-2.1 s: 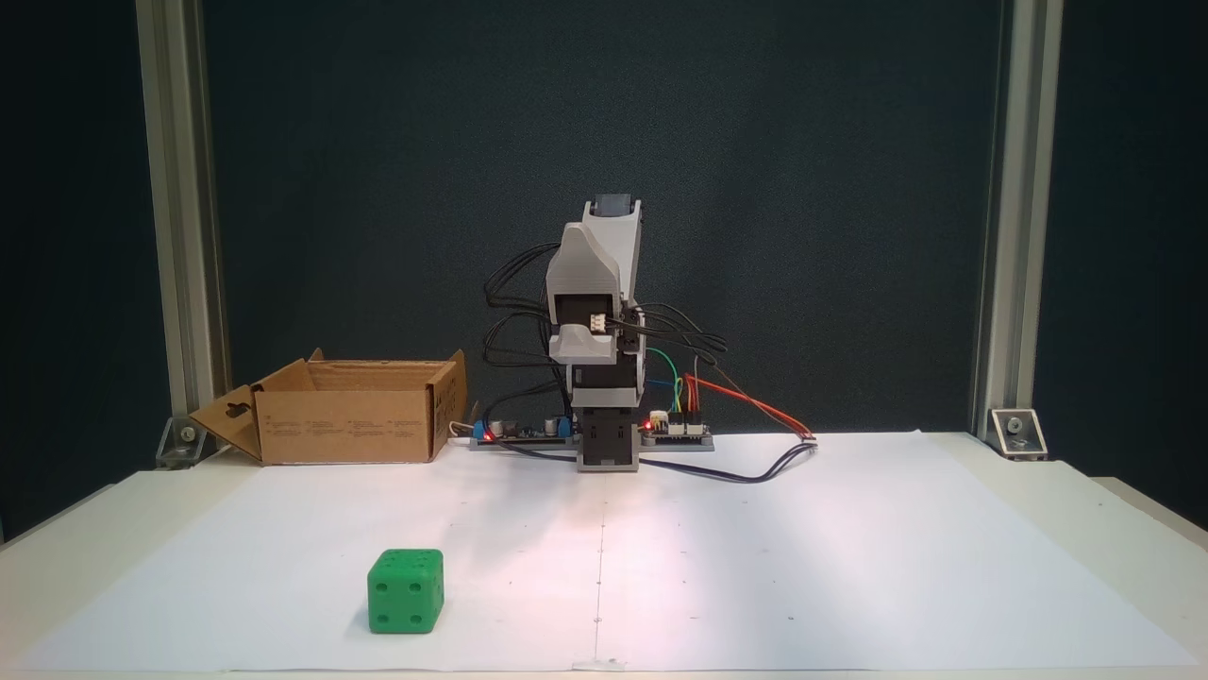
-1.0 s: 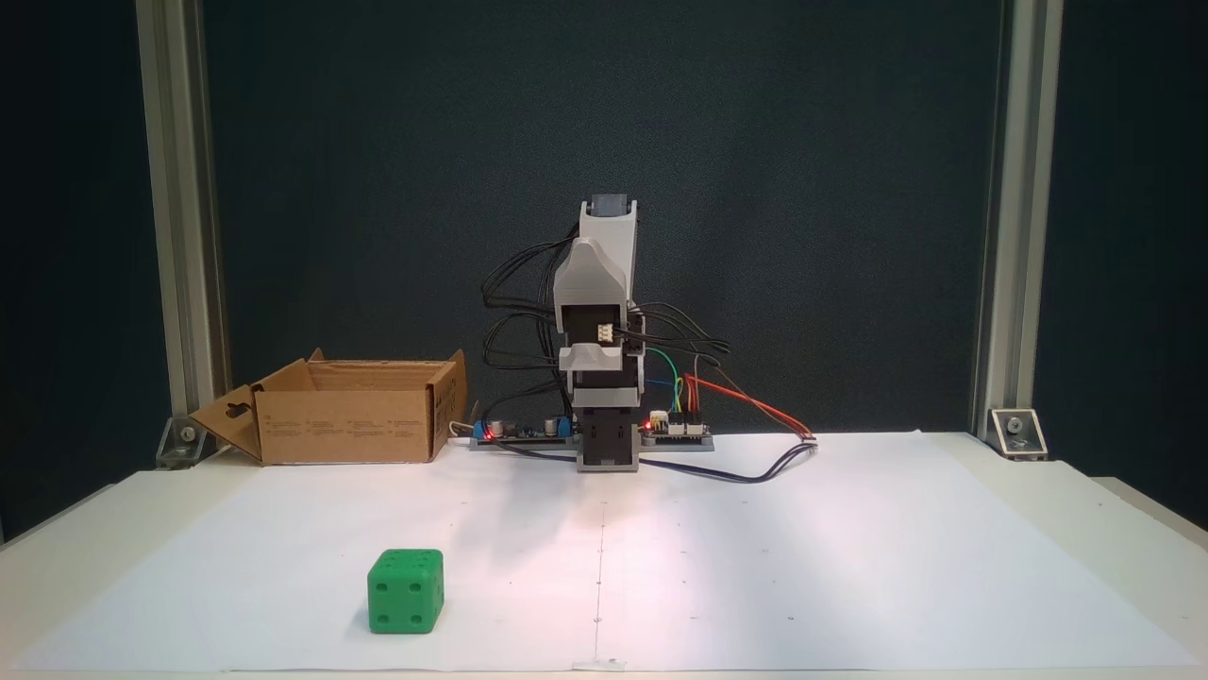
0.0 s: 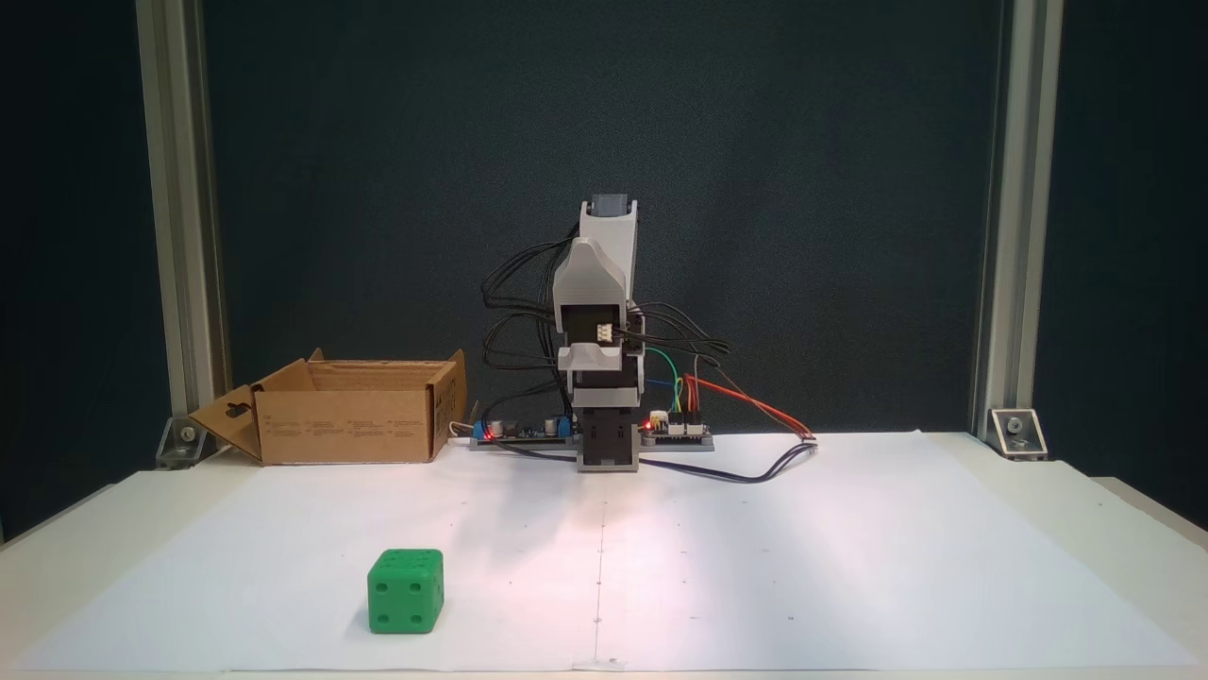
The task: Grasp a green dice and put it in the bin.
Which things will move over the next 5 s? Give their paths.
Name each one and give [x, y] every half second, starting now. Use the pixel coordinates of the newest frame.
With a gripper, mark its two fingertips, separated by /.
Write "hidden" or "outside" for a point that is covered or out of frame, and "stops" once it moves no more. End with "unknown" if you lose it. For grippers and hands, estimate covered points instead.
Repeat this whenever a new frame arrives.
gripper: [600, 210]/[599, 282] [601, 223]/[600, 295] [600, 328]/[601, 405] [572, 350]/[580, 409] [529, 249]/[548, 306] [457, 237]/[492, 289] [346, 297]/[398, 340] [352, 365]/[383, 390] [336, 416]/[367, 432] [383, 486]/[403, 488] [356, 522]/[383, 518]

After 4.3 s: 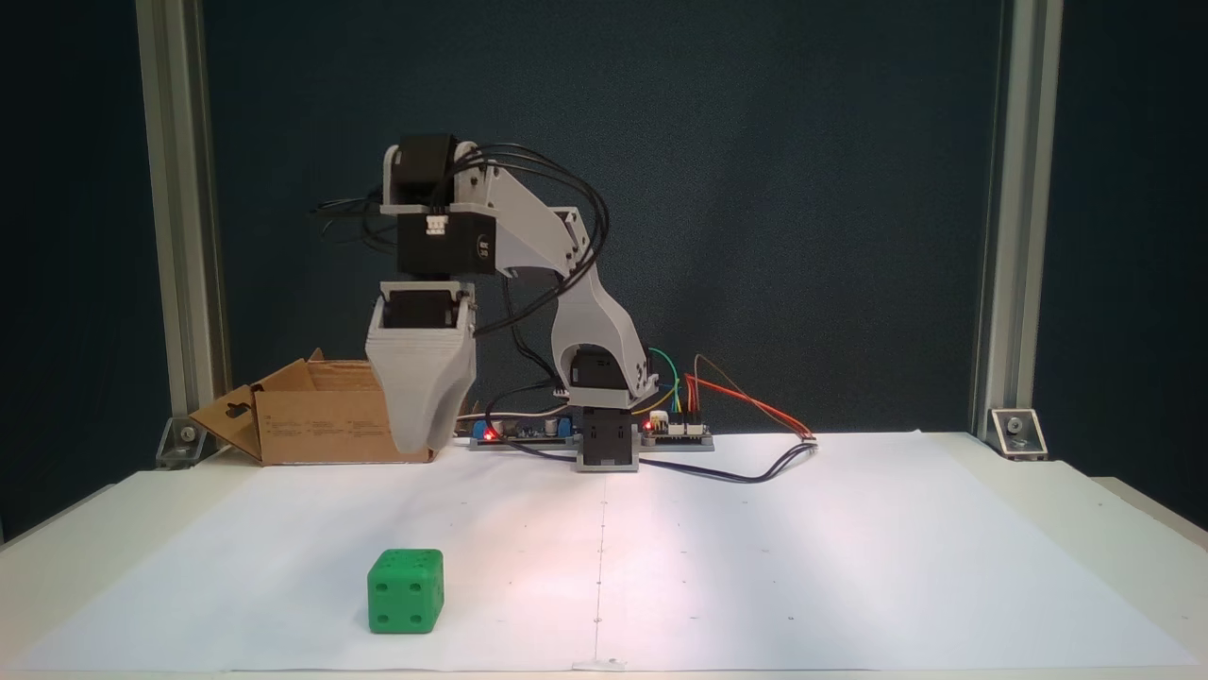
green dice: [406, 591] [406, 591] [406, 591] [406, 591] [406, 591] [408, 587] [408, 580] [438, 389] hidden hidden hidden
gripper: [371, 458]/[394, 465] [371, 513]/[393, 510] [353, 531]/[380, 524] [361, 604]/[388, 578] [346, 657]/[377, 624] outside/[355, 658] [332, 666]/[350, 652] [372, 433]/[389, 436] [235, 275]/[268, 292] [285, 325]/[315, 335] [261, 355]/[308, 369]

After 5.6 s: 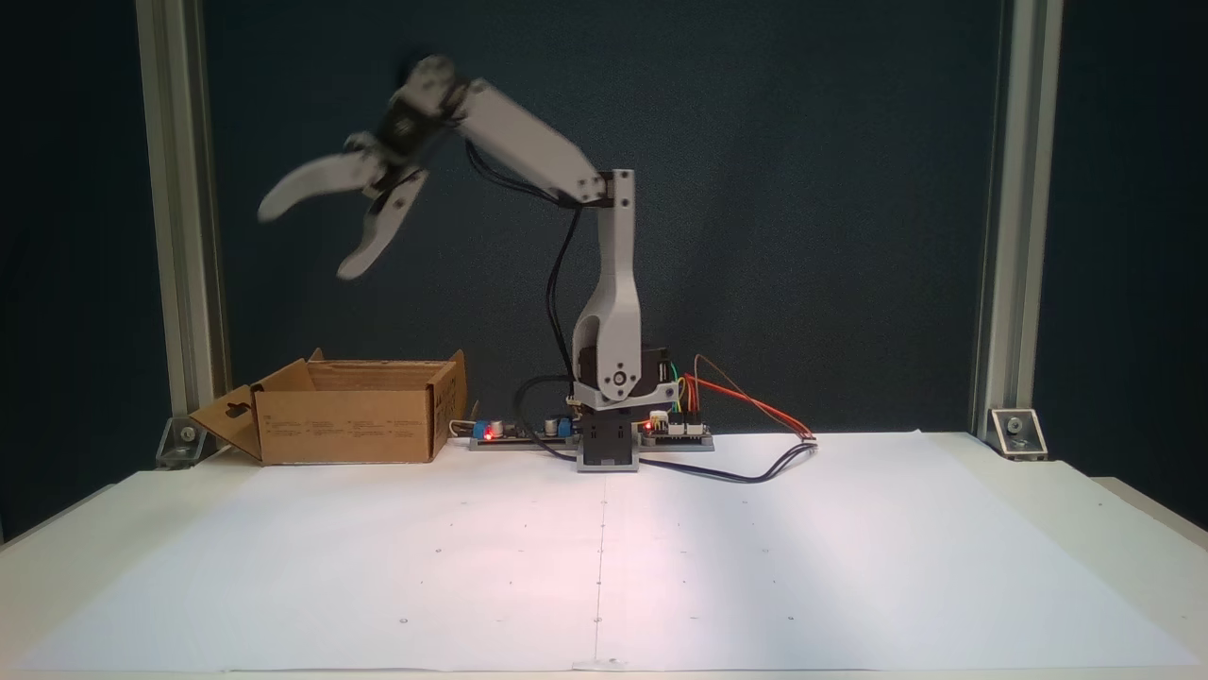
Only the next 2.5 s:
gripper: [197, 177]/[260, 235] [542, 120]/[552, 206] [598, 193]/[598, 277] [598, 229]/[597, 318] [602, 304]/[601, 385] [604, 212]/[600, 284]

